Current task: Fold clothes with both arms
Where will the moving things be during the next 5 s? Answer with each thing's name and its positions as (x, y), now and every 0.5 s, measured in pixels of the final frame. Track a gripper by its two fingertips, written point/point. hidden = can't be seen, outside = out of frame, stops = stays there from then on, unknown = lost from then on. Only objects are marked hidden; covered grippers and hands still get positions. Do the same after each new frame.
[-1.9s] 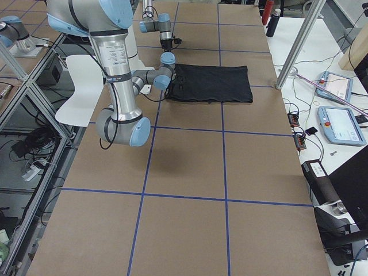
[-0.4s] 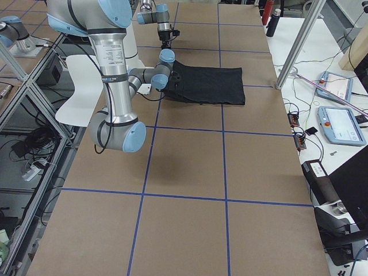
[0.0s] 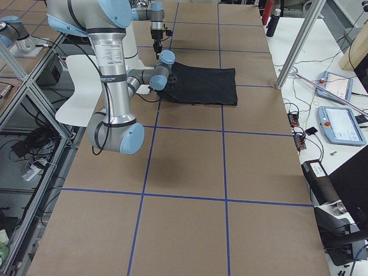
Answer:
black garment: (198, 85) (193, 84) (192, 82) (198, 81) (205, 80) (209, 80) (210, 80) stops
robot's left gripper: (157, 59)/(157, 59) (148, 56)/(149, 56) (160, 51)/(160, 51) (182, 47)/(183, 47) (206, 49)/(206, 49) (218, 54)/(218, 54) (220, 56)/(221, 56) (224, 55)/(224, 55) (229, 57)/(231, 57) (234, 49)/(240, 48) (231, 46)/(237, 46)
robot's right gripper: (153, 89)/(153, 89) (150, 87)/(150, 87) (163, 82)/(163, 82) (188, 77)/(188, 77) (208, 81)/(208, 81) (218, 86)/(218, 86) (220, 89)/(219, 90) (220, 90)/(220, 91) (222, 87)/(221, 89) (228, 79)/(222, 90) (221, 67)/(218, 80)

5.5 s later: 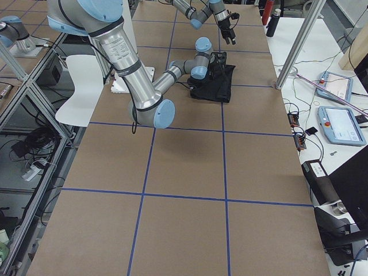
robot's left gripper: (226, 42)/(231, 43) (223, 40)/(228, 40) (221, 38)/(226, 39) stops
robot's right gripper: (208, 64)/(208, 76) (197, 64)/(201, 73) (191, 65)/(197, 71) (192, 70)/(196, 74) (193, 73)/(196, 75) (193, 71)/(196, 73) (193, 72)/(196, 74) (194, 73)/(195, 74) (195, 72)/(195, 72) (199, 69)/(199, 69) (213, 75)/(214, 75)

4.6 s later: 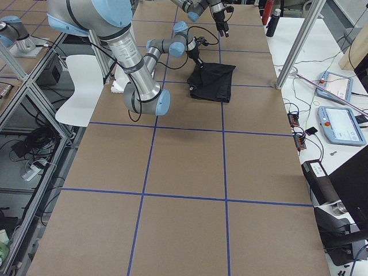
robot's left gripper: (222, 37)/(226, 37) (222, 36)/(226, 37) (222, 36)/(226, 37) (222, 36)/(226, 37) (223, 36)/(227, 36) (228, 30)/(231, 31) (233, 18)/(234, 22) (232, 9)/(232, 14) outside/(233, 4) outside/(230, 5) outside/(225, 1)
robot's right gripper: (202, 69)/(202, 69) (217, 78)/(217, 78) (228, 90)/(228, 90) (230, 93)/(230, 93) (228, 85)/(233, 89) (229, 74)/(236, 82) (228, 76)/(233, 87) (226, 94)/(229, 107) (225, 120)/(225, 134) (217, 151)/(216, 168) (205, 164)/(202, 183)

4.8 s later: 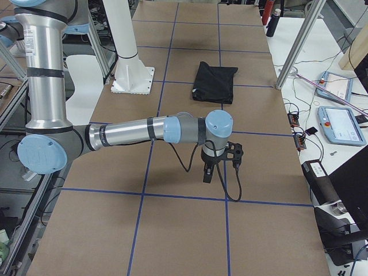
robot's left gripper: outside/(227, 5) outside outside outside stops
robot's right gripper: (210, 159)/(207, 178) (203, 166)/(200, 185) (202, 165)/(199, 185) (198, 167)/(194, 187) (190, 172)/(187, 192) (189, 175)/(187, 195) (192, 177)/(191, 197) stops

